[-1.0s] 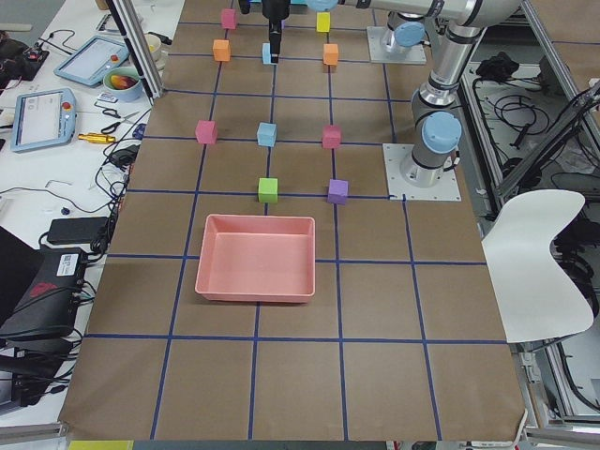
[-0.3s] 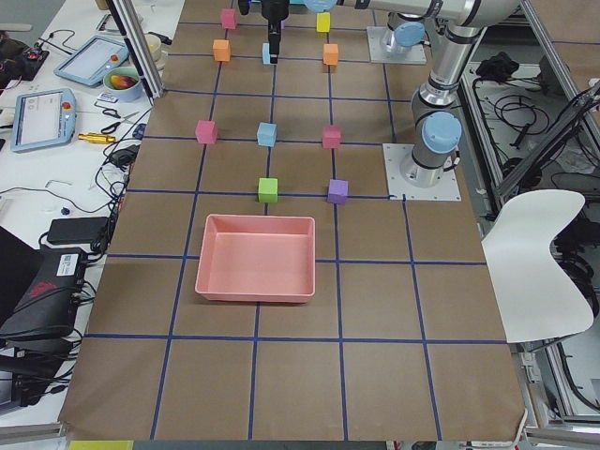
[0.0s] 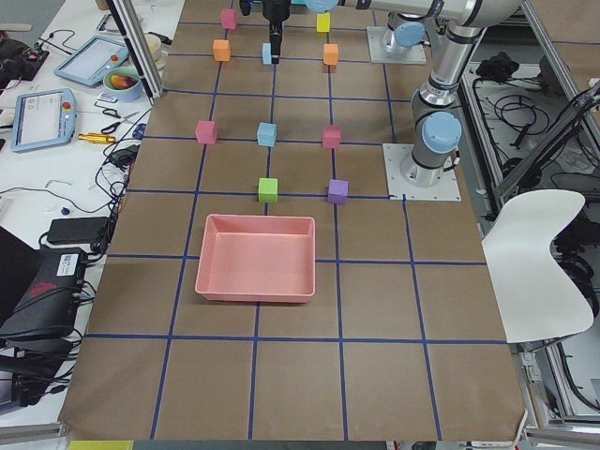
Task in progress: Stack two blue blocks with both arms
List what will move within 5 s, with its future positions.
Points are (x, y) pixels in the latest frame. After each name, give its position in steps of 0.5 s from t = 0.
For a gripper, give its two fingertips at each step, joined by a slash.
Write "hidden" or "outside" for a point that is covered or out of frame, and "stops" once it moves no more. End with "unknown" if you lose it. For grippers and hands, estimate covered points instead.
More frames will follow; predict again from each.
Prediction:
light blue block: (270, 53) (270, 53) hidden hidden hidden hidden hidden hidden hidden (272, 92) (272, 92)
right gripper: (276, 64)/(276, 55) (276, 66)/(276, 57) (276, 79)/(276, 70) (275, 99)/(275, 90) (275, 119)/(275, 109) (273, 126)/(273, 115) (271, 131)/(272, 120) (269, 136)/(270, 124) (267, 138)/(268, 127) (265, 138)/(266, 128) (266, 128)/(267, 118)
left gripper: outside outside outside outside (266, 56)/(266, 48) (267, 64)/(267, 55) (268, 72)/(268, 63) (269, 80)/(269, 71) (270, 54)/(270, 46) (270, 33)/(270, 25) outside

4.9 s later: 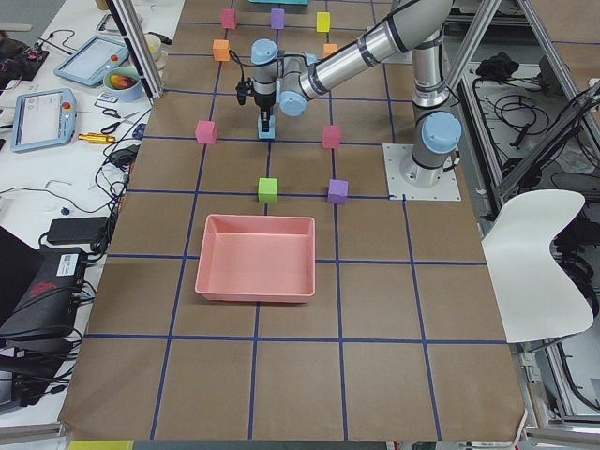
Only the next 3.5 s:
light blue block: (266, 127) (268, 103) (271, 79) stops
right gripper: (265, 132)/(266, 123) (268, 108)/(268, 98) (270, 83)/(271, 74) (272, 80)/(272, 71) (268, 77)/(268, 68) (263, 72)/(263, 63) (263, 69)/(263, 60) (267, 68)/(268, 59)

